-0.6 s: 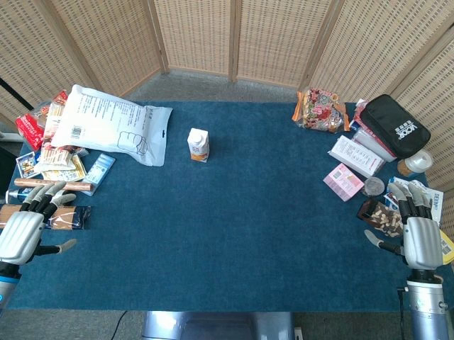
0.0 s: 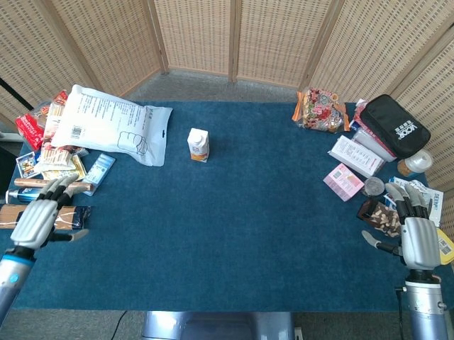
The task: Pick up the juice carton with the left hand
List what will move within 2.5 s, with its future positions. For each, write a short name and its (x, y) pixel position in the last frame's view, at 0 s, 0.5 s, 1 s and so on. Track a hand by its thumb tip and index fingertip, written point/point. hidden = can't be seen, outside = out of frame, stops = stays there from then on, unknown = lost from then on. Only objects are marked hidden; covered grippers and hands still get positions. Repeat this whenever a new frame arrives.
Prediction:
white juice carton: (199, 145) (199, 145) (199, 145) (199, 146) (193, 139) (182, 123)
left robot hand: (88, 231)/(89, 186) (133, 181)/(128, 137) (173, 168)/(169, 122) (199, 162)/(197, 124) (201, 149)/(196, 124) (191, 133)/(186, 111)

